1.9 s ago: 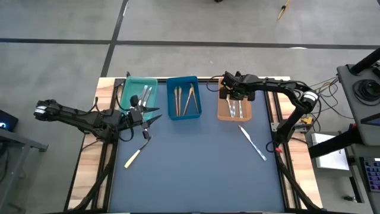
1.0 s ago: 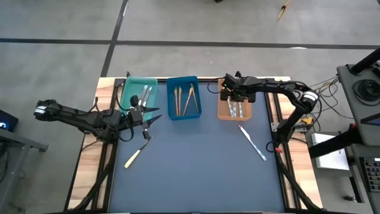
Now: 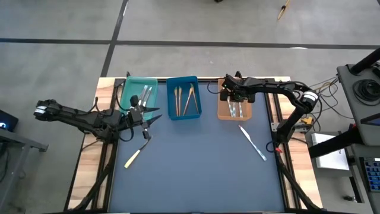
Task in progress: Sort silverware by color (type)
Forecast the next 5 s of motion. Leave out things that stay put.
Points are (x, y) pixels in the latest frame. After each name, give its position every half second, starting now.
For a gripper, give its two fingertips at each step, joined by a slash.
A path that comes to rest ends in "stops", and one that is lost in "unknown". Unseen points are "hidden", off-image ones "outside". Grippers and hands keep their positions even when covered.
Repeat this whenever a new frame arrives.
robot's left gripper: (160, 109)/(162, 114) (160, 109)/(162, 114) (159, 107)/(161, 112) (167, 121)/(168, 125) (169, 137)/(170, 141) (158, 148)/(160, 152) (143, 153)/(146, 157) (140, 150)/(142, 154) (141, 145)/(143, 150) (136, 144)/(139, 148) (133, 148)/(136, 152)
robot's right gripper: (234, 99)/(234, 99) (232, 99)/(235, 99) (225, 93)/(228, 93) (214, 104)/(216, 102) (205, 118)/(206, 115) (201, 129)/(201, 126) (202, 130)/(202, 127) (213, 128)/(213, 125) (219, 128)/(218, 124) stops

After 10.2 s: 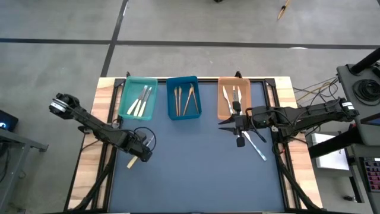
cream-handled knife: (141, 152) (142, 152) (142, 151) (144, 147) (145, 142) (145, 136) (143, 126) (141, 115) (139, 104) (135, 96) (135, 91)
robot's left gripper: (140, 151)/(141, 151) (142, 151)/(142, 151) (142, 150)/(142, 151) (144, 147)/(144, 148) (145, 143)/(145, 143) (146, 137)/(146, 137) (145, 126)/(146, 127) (145, 115)/(145, 116) (140, 103)/(141, 103) (134, 96)/(135, 96) (133, 92)/(133, 92)

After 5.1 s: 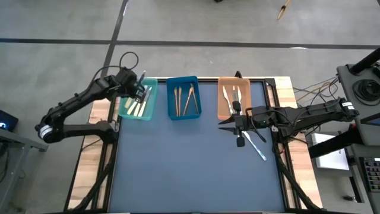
cream-handled knife: (135, 90) (134, 89) (134, 92) (136, 95) (137, 95) stops
robot's left gripper: (134, 90)/(135, 90) (133, 90)/(133, 90) (134, 92)/(134, 93) (136, 97)/(136, 97) (138, 95)/(138, 95) (137, 97)/(138, 97) stops

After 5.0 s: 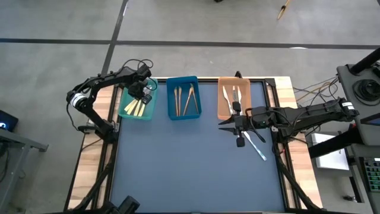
robot's left gripper: (137, 98)/(138, 99) (137, 98)/(138, 99) (137, 97)/(139, 99) (141, 92)/(143, 93) (157, 90)/(158, 92) (168, 105)/(169, 108) stops
robot's right gripper: (219, 128)/(218, 125) (219, 128)/(218, 125) (219, 128)/(218, 125) (219, 126)/(218, 123) (219, 122)/(219, 119) (221, 132)/(222, 130) (239, 140)/(241, 139) (249, 140)/(251, 138) (248, 140)/(251, 138) stops

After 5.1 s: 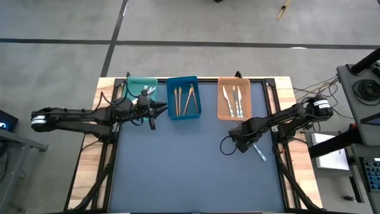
silver knife: (252, 143) (252, 143) (246, 143) (241, 145) (239, 146) (239, 146) (240, 146) (238, 147) (227, 139) (213, 130) (205, 125)
robot's right gripper: (250, 142)/(253, 139) (250, 141)/(250, 141) (249, 142)/(249, 142) (234, 142)/(234, 142) (241, 143)/(241, 143) (241, 148)/(245, 145) (240, 149)/(244, 146) (241, 148)/(241, 148) (226, 146)/(226, 146) (209, 137)/(209, 136) (202, 109)/(202, 109)

